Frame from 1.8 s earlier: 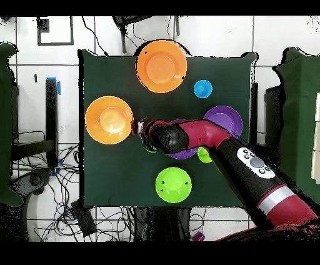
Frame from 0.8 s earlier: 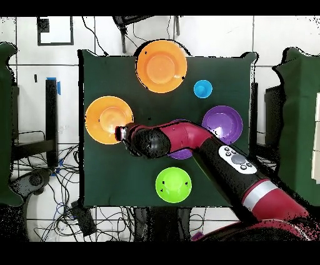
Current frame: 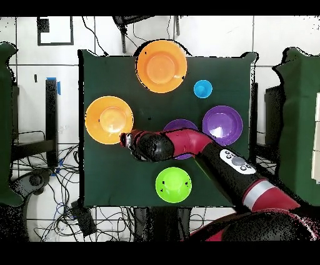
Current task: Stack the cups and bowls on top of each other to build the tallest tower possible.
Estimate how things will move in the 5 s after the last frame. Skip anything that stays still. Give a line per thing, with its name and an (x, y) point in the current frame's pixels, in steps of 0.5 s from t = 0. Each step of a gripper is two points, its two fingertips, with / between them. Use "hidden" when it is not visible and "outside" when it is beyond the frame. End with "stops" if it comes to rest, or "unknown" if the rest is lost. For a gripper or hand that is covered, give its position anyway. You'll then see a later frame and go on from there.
gripper: (123, 135)/(133, 135) (128, 138)/(137, 138) (132, 138)/(141, 138) (132, 137)/(140, 138) (126, 138)/(133, 139) (119, 144)/(126, 144) (119, 143)/(127, 142) (121, 141)/(129, 139) (123, 139)/(131, 138) (130, 135)/(138, 134) (133, 127)/(142, 127)

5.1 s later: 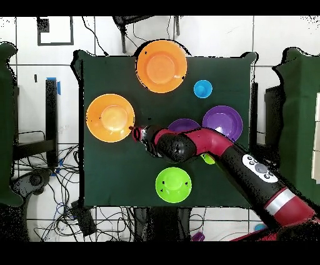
gripper: (133, 127)/(142, 126) (130, 127)/(139, 127) (126, 126)/(135, 126) (125, 117)/(133, 117) (128, 103)/(136, 104) (135, 94)/(142, 96) (138, 94)/(146, 96) (137, 103)/(145, 104) (133, 108)/(141, 109) (128, 110)/(137, 111) (130, 116)/(138, 116)

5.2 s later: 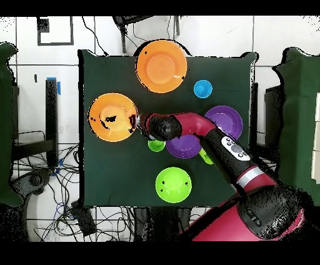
light orange bowl: (113, 117) (114, 119) (113, 120) (113, 121) (113, 121) (115, 118) (119, 115) (119, 113) (108, 114) (94, 122) (103, 117)
gripper: (131, 117)/(139, 117) (132, 115)/(132, 115) (132, 115)/(132, 115) (132, 115)/(132, 115) (132, 114)/(132, 114) (135, 111)/(135, 111) (140, 112)/(140, 112) (140, 106)/(140, 106) (124, 112)/(124, 112) (118, 122)/(118, 122) (135, 108)/(135, 108)

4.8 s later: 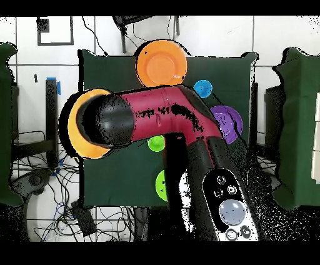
light orange bowl: (98, 123) (115, 101) (132, 83) (143, 57) (143, 44) (145, 42) (145, 42) (146, 47) (157, 48) (170, 52) (171, 56)
gripper: (122, 119)/(122, 119) (143, 102)/(143, 102) (162, 77)/(162, 77) (170, 49)/(170, 49) (168, 35)/(168, 35) (170, 34)/(170, 34) (170, 33)/(170, 33) (169, 38)/(169, 38) (181, 40)/(181, 40) (196, 46)/(196, 46) (195, 52)/(195, 52)

